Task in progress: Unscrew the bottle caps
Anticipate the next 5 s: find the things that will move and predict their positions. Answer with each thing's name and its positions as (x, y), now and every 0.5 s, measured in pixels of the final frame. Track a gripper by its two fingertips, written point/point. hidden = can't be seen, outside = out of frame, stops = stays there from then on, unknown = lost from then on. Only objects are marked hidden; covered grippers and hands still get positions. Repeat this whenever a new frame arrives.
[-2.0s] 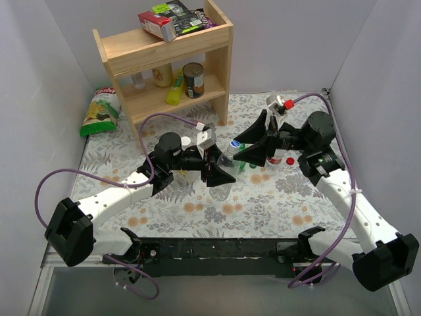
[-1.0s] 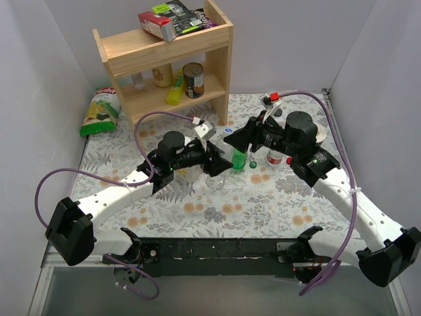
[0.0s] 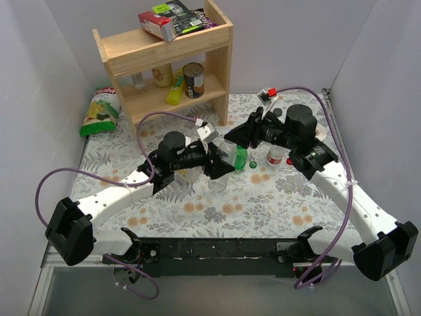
slim clear plastic bottle: (222, 164) (225, 177) (225, 171) (222, 163) (221, 162) (222, 161) (222, 161) (223, 168) (222, 167) (221, 162) (220, 159)
blue and white bottle cap: hidden (234, 148) (234, 142) (230, 133) (229, 132) (228, 130) (228, 131) (230, 139) (229, 137) (227, 133) (225, 129)
robot's left gripper: (229, 157)/(235, 168) (237, 171)/(235, 185) (234, 163)/(237, 176) (227, 155)/(234, 165) (227, 154)/(234, 164) (226, 153)/(234, 163) (226, 154)/(234, 163) (228, 158)/(235, 169) (236, 173)/(234, 187) (235, 166)/(236, 179) (225, 150)/(232, 160)
robot's right gripper: (225, 135)/(229, 131) (229, 153)/(228, 146) (238, 145)/(244, 129) (228, 139)/(237, 133) (225, 137)/(233, 133) (223, 135)/(231, 131) (224, 134)/(230, 131) (230, 136)/(232, 134) (233, 153)/(232, 148) (235, 158)/(236, 141) (238, 138)/(248, 131)

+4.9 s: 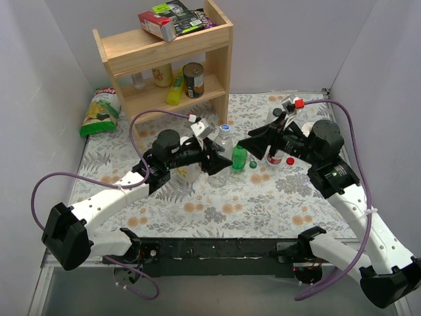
blue and white bottle cap: (225, 128) (226, 130) hidden hidden hidden hidden hidden hidden hidden hidden (293, 184)
robot's left gripper: (226, 151)/(233, 161) (224, 153)/(233, 162) (226, 155)/(235, 164) (230, 155)/(237, 166) (232, 159)/(238, 170) (229, 153)/(236, 165) (229, 152)/(236, 164) (229, 152)/(236, 164) (228, 151)/(235, 163) (228, 151)/(235, 163) (232, 156)/(238, 169)
robot's right gripper: (239, 141)/(248, 132) (223, 134)/(232, 130) (220, 133)/(229, 129) (226, 131)/(231, 129) (255, 121)/(261, 119) (283, 176)/(290, 177) (293, 182)/(299, 185) (290, 184)/(297, 187) (288, 182)/(298, 186) (290, 181)/(302, 187) (281, 138)/(294, 140)

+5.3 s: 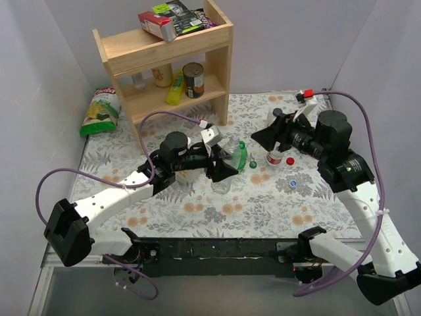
slim clear plastic bottle: (226, 167) (227, 168) (231, 167) (251, 164) (279, 170) (280, 174) stops
robot's left gripper: (233, 159)/(239, 171) (234, 160)/(239, 172) (234, 160)/(239, 172) (230, 151)/(241, 170) (199, 126)/(218, 138) (197, 125)/(217, 136) (197, 125)/(217, 136) (196, 125)/(215, 137) (161, 115)/(185, 119) (147, 113)/(173, 114) (143, 111)/(169, 112)
robot's right gripper: (251, 134)/(263, 131) (229, 145)/(239, 139) (229, 143)/(234, 141) (252, 142)/(258, 140) (277, 154)/(285, 153) (281, 156)/(288, 156) (281, 158)/(292, 159) (278, 147)/(300, 147) (217, 141)/(235, 133) (184, 146)/(200, 134) (178, 145)/(189, 137)

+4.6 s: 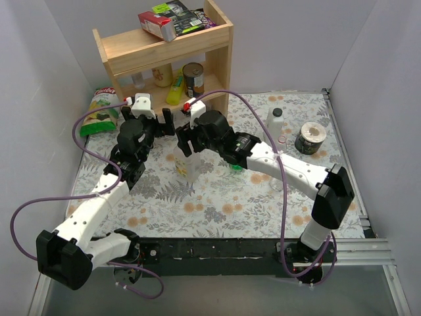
large clear juice bottle with white cap: (187, 161) (187, 161) (196, 152) (208, 145) (218, 143) (215, 146) (213, 149) (215, 153) (218, 157) stops
robot's left gripper: (145, 112)/(171, 113) (142, 111)/(169, 112) (153, 110)/(178, 115) (189, 122)/(204, 143) (208, 134)/(223, 156) (205, 135)/(223, 154) (210, 142)/(223, 157) (218, 153)/(230, 167) stops
robot's right gripper: (179, 144)/(194, 133) (179, 144)/(186, 138) (187, 140)/(196, 135) (214, 113)/(223, 108) (225, 118)/(234, 115) (218, 121)/(227, 118) (215, 124)/(224, 121) (221, 118)/(236, 113) (220, 124)/(233, 120) (223, 127)/(231, 125) (223, 125)/(234, 122)

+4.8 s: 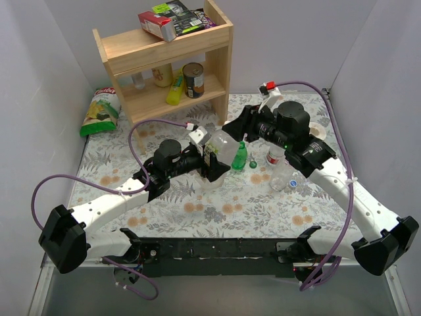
large clear juice bottle with white cap: (218, 157) (218, 157) (219, 160) (223, 167) (224, 169) (225, 165) (225, 165) (224, 170) (226, 172) (225, 164) (222, 158)
robot's left gripper: (218, 153)/(230, 166) (218, 153)/(230, 166) (221, 157)/(231, 170) (229, 164)/(233, 180) (230, 167)/(233, 184) (228, 163)/(234, 178) (227, 162)/(234, 177) (228, 166)/(232, 183) (231, 170)/(232, 188) (229, 161)/(234, 178) (223, 156)/(232, 170)
robot's right gripper: (223, 126)/(233, 124) (225, 124)/(232, 122) (227, 127)/(233, 124) (229, 136)/(232, 129) (228, 138)/(232, 130) (228, 132)/(237, 126) (229, 131)/(234, 128) (226, 138)/(229, 132) (227, 146)/(228, 136) (230, 144)/(237, 131) (231, 134)/(243, 123)

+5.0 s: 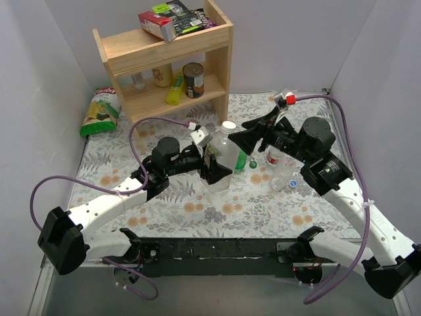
large clear juice bottle with white cap: (222, 158) (222, 158) (222, 158) (224, 166) (224, 176) (225, 175) (226, 169) (220, 156) (221, 158) (221, 159) (226, 167)
robot's left gripper: (223, 155)/(232, 170) (222, 155)/(232, 170) (222, 155)/(232, 169) (230, 163)/(234, 181) (233, 177)/(229, 196) (233, 173)/(232, 192) (232, 166)/(234, 185) (220, 153)/(231, 167) (221, 155)/(233, 170) (221, 155)/(233, 170) (230, 160)/(237, 178)
robot's right gripper: (229, 134)/(242, 123) (224, 130)/(234, 123) (226, 127)/(231, 123) (230, 137)/(234, 130) (231, 152)/(230, 143) (231, 152)/(231, 140) (233, 158)/(236, 141) (234, 132)/(245, 124) (223, 127)/(236, 122) (221, 127)/(230, 123) (228, 132)/(234, 126)

